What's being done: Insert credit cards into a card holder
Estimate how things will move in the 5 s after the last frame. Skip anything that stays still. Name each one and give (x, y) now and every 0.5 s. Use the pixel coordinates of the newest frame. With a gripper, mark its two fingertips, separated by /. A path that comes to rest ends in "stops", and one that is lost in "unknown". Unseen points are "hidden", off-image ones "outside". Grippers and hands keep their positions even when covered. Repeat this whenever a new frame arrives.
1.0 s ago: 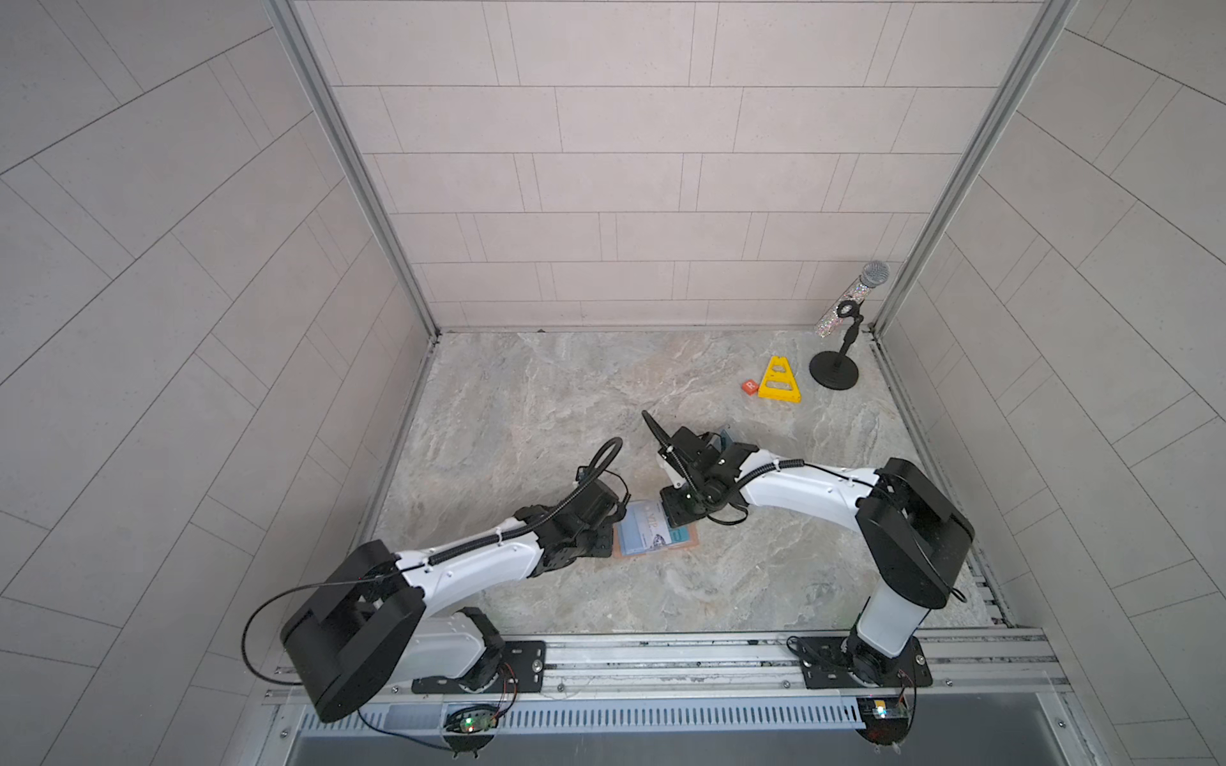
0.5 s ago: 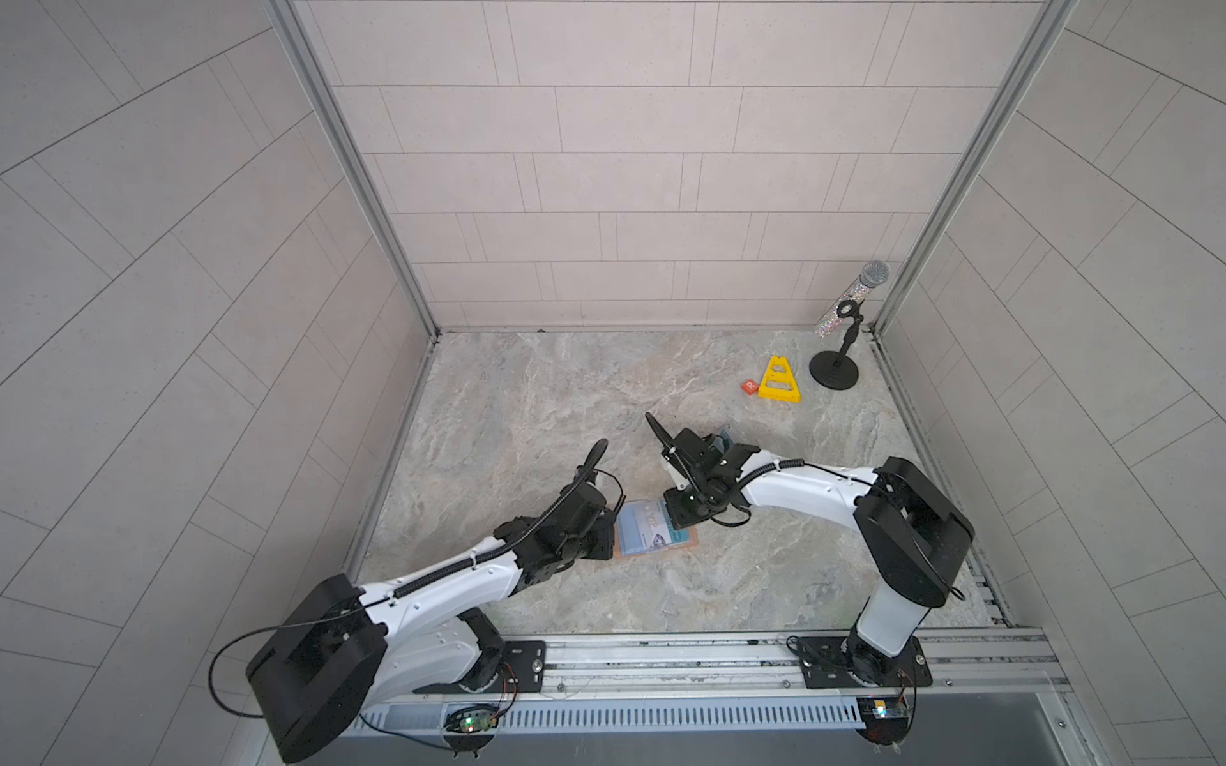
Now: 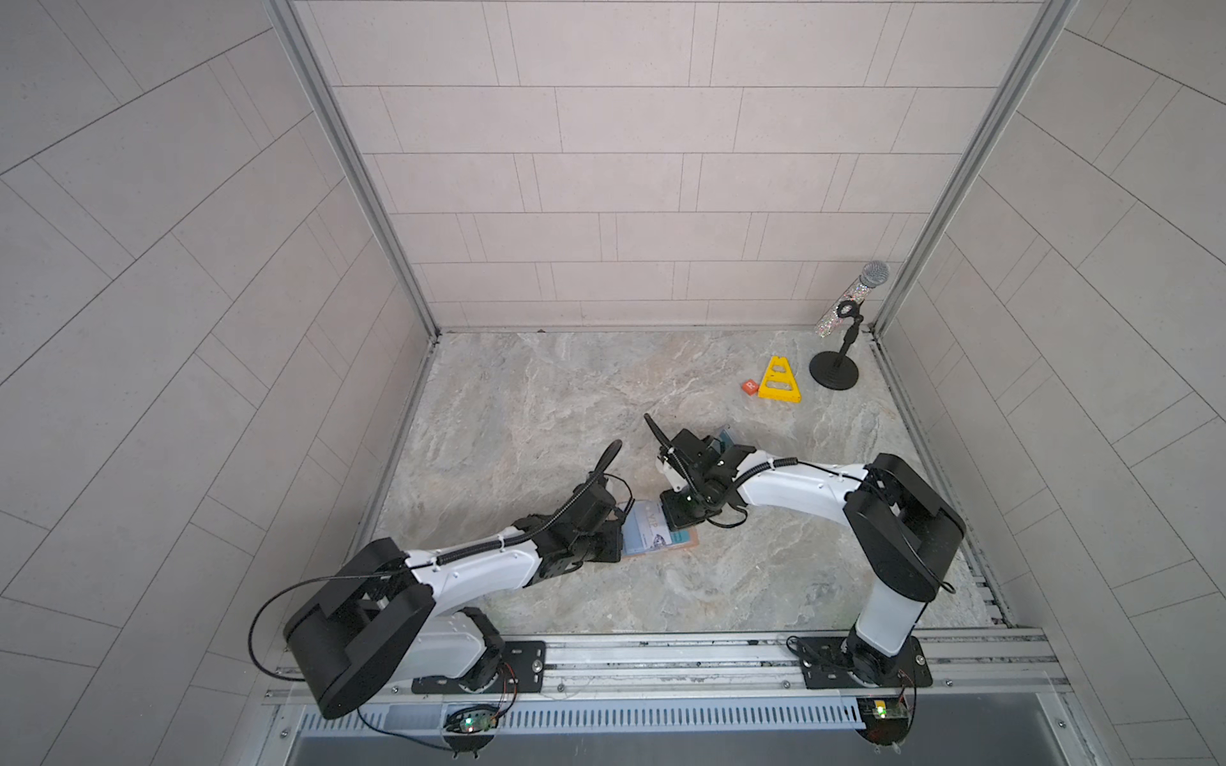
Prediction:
left gripper: (621, 548)/(619, 542) (622, 548)/(620, 542) (623, 548)/(621, 542) (623, 548)/(621, 542) (622, 548)/(620, 542) (621, 548)/(619, 542) (621, 548)/(619, 542) (609, 543)/(612, 524) (548, 509)/(567, 489) (472, 473)/(512, 464) (443, 462)/(502, 451)
right gripper: (672, 529)/(667, 519) (667, 529)/(661, 520) (661, 528)/(655, 521) (666, 526)/(660, 518) (667, 526)/(661, 518) (662, 530)/(657, 521) (658, 530)/(652, 521) (669, 519)/(658, 504) (739, 490)/(715, 471) (826, 459)/(785, 451) (866, 451)/(810, 445)

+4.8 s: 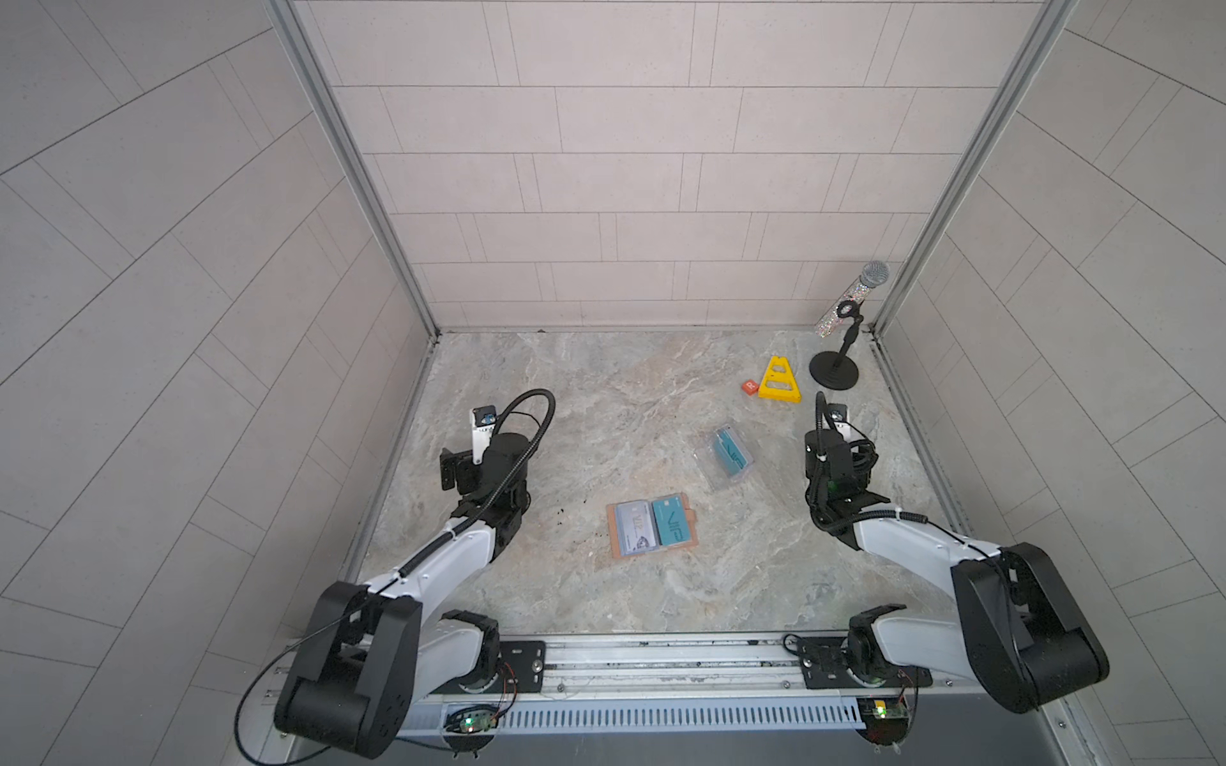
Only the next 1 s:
left gripper: (446, 460)/(494, 456) (439, 465)/(511, 446) (450, 451)/(523, 437)

